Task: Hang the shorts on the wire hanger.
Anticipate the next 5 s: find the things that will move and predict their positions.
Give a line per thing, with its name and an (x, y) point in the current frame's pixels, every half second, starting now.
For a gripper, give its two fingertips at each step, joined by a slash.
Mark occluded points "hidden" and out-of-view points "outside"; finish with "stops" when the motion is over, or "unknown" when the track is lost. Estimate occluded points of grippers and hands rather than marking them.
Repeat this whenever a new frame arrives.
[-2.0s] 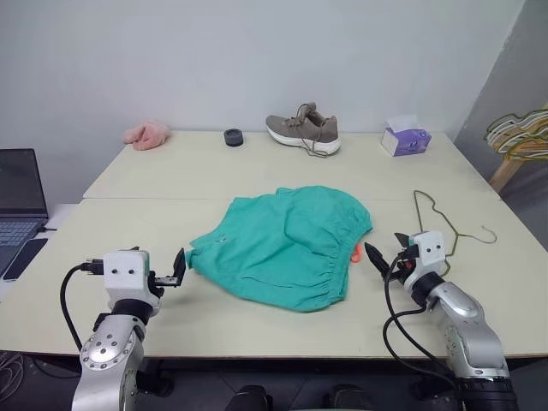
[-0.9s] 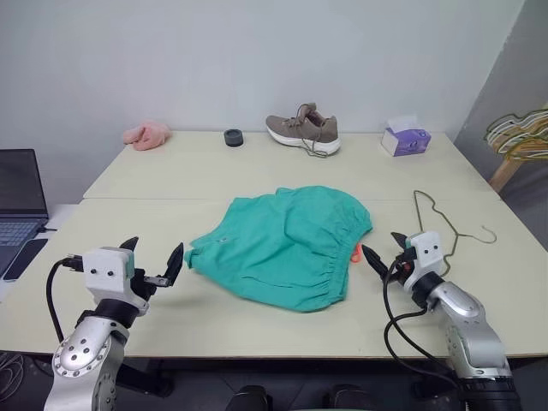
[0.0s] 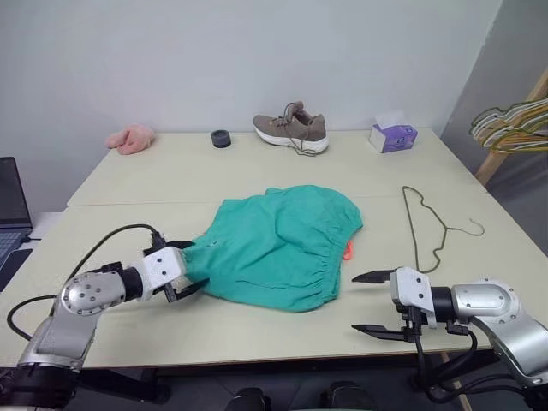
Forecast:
teal shorts: (277, 247) (269, 246) (273, 250) (278, 255) (279, 248) (226, 96) (244, 167) (262, 238) (267, 254) (248, 144) (245, 116)
olive green wire hanger: (432, 229) (421, 225) (420, 224) (418, 223) (417, 223) (398, 209) (404, 215) (409, 220) (411, 222) (404, 214) (392, 210)
left gripper: (195, 243)/(210, 279) (199, 267)/(202, 278) (208, 277)/(211, 285) (218, 286)/(219, 292) (228, 261)/(228, 265) (120, 7)/(122, 10) (159, 141)/(160, 144) (198, 274)/(199, 279) (216, 301)/(217, 305) (212, 182)/(213, 186) outside
right gripper: (351, 326)/(351, 280) (345, 319)/(345, 274) (346, 301)/(347, 269) (347, 283)/(348, 264) (345, 239)/(348, 232) (310, 22)/(312, 17) (325, 134)/(326, 129) (340, 246)/(340, 241) (345, 257)/(344, 252) (326, 93)/(326, 88) (327, 92)/(327, 88)

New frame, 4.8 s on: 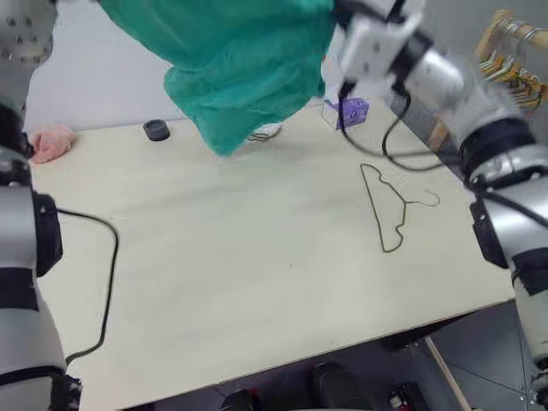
teal shorts: (235, 51) (260, 213) (266, 262) (267, 277) (265, 283) (264, 286) (258, 287) (253, 288) stops
olive green wire hanger: (390, 206) (395, 216) (400, 218) (403, 218) (403, 218) (402, 218) (393, 214) (371, 207) (343, 201) (308, 205) (273, 223)
left gripper: outside (191, 304)/(192, 307) (200, 333)/(200, 337) (205, 359)/(206, 363) (215, 313)/(220, 345) (226, 236)/(241, 274) (238, 202)/(254, 238) (232, 201)/(247, 235) (214, 195)/(232, 222) (202, 201)/(220, 223) (214, 238)/(225, 264)
right gripper: (330, 7)/(330, 3) (322, 219)/(321, 215) (341, 291)/(339, 286) (352, 314)/(350, 309) (360, 305)/(351, 271) (377, 258)/(388, 233) (387, 235)/(408, 218) (382, 234)/(395, 216) (372, 223)/(378, 213) (354, 218)/(354, 214) (324, 219)/(324, 216)

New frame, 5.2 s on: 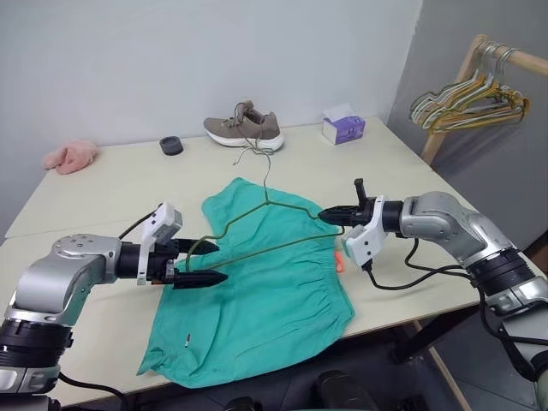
olive green wire hanger: (266, 221) (265, 219) (267, 219) (272, 223) (275, 229) (278, 236) (283, 230) (284, 232) (319, 236) (361, 242) (390, 253)
left gripper: (219, 248)/(229, 277) (223, 266)/(225, 271) (225, 265)/(227, 270) (225, 260)/(226, 265) (224, 262)/(225, 266) (223, 265)/(224, 268) (229, 260)/(230, 265) (231, 257)/(232, 261) (225, 251)/(230, 264) (216, 242)/(226, 267) (215, 237)/(227, 268)
right gripper: (318, 217)/(318, 213) (318, 217)/(318, 213) (316, 235)/(311, 218) (342, 252)/(343, 212) (344, 259)/(346, 222) (347, 266)/(348, 232) (327, 267)/(330, 242) (325, 265)/(326, 259) (350, 278)/(351, 274) (381, 295)/(381, 292) (401, 313)/(401, 309)

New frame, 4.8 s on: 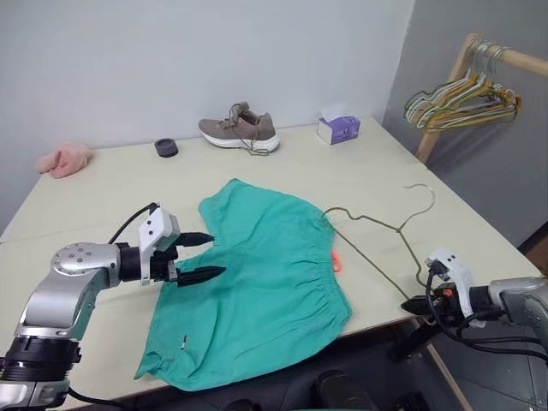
teal shorts: (249, 289) (247, 291) (245, 292) (245, 292) (245, 292) (245, 292) (243, 292) (240, 292) (238, 290) (236, 285) (234, 283)
olive green wire hanger: (390, 248) (391, 259) (393, 271) (394, 270) (390, 270) (390, 268) (386, 270) (371, 263) (355, 250) (343, 244) (333, 240)
left gripper: (215, 238)/(226, 269) (216, 236)/(227, 266) (218, 234)/(229, 264) (220, 237)/(231, 268) (222, 237)/(231, 269) (220, 233)/(230, 265) (219, 233)/(230, 265) (218, 229)/(230, 260) (218, 225)/(230, 257) (214, 219)/(229, 249) (212, 216)/(227, 245)
right gripper: (401, 307)/(401, 303) (402, 322)/(402, 318) (403, 336)/(403, 333) (402, 336)/(402, 333) (398, 337)/(398, 333) (398, 335)/(398, 331) (394, 335)/(394, 332) (386, 331)/(386, 327) (366, 312)/(366, 309) (359, 307)/(359, 304) (350, 301)/(350, 298)

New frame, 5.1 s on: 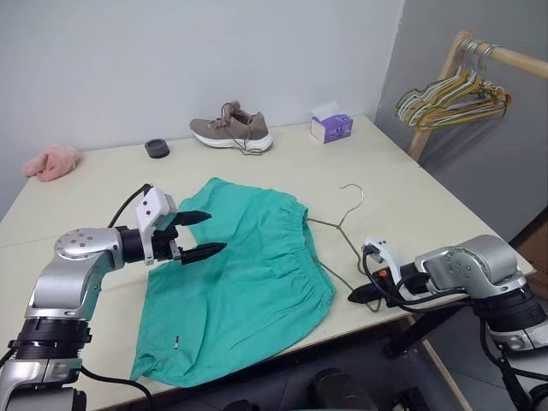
teal shorts: (234, 283) (238, 273) (228, 288) (224, 292) (223, 293) (224, 293) (221, 290) (220, 288) (235, 291) (246, 298) (249, 301)
olive green wire hanger: (331, 240) (317, 211) (289, 236) (279, 241) (277, 239) (279, 238) (271, 215) (268, 203) (266, 205) (265, 217) (265, 229)
left gripper: (211, 216)/(227, 245) (195, 185)/(217, 210) (222, 203)/(229, 241) (223, 219)/(229, 259) (218, 233)/(227, 247) (226, 247)/(229, 253) (222, 235)/(224, 239) (220, 228)/(222, 231) (217, 237)/(218, 241) (212, 252)/(213, 255) (206, 261)/(207, 265)
right gripper: (348, 300)/(348, 296) (348, 261)/(348, 258) (340, 260)/(340, 257) (335, 257)/(335, 253) (331, 256)/(332, 252) (355, 265)/(352, 242) (323, 284)/(332, 256) (304, 287)/(310, 273) (317, 268)/(317, 264) (333, 258)/(333, 255) (338, 259)/(338, 255)

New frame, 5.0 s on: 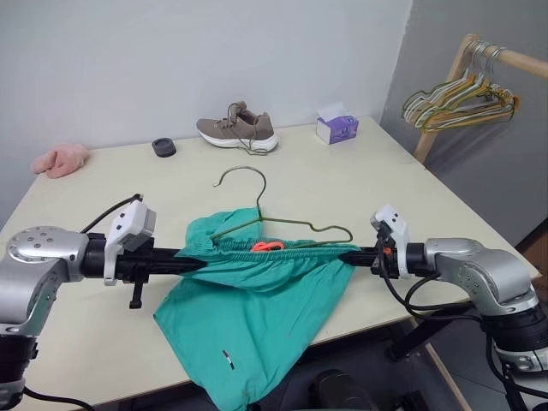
teal shorts: (249, 301) (249, 303) (247, 305) (248, 306) (249, 307) (248, 306) (252, 306) (255, 308) (257, 308) (263, 307) (260, 304)
olive green wire hanger: (265, 229) (267, 233) (259, 245) (259, 242) (261, 243) (263, 242) (263, 243) (265, 242) (264, 246) stops
left gripper: (206, 261)/(207, 265) (209, 267)/(210, 271) (200, 276)/(201, 279) (202, 265)/(203, 269) (204, 268)/(204, 271) (206, 269)/(207, 273) (206, 268)/(207, 271) (208, 267)/(209, 271) (206, 266)/(207, 269) (204, 260)/(205, 264) (204, 254)/(205, 258)
right gripper: (338, 259)/(338, 255) (338, 261)/(338, 258) (336, 263)/(336, 259) (341, 271)/(341, 267) (341, 276)/(341, 272) (338, 272)/(338, 269) (345, 274)/(345, 271) (346, 283)/(346, 280) (350, 289)/(350, 286) (353, 279)/(353, 276) (344, 266)/(344, 262)

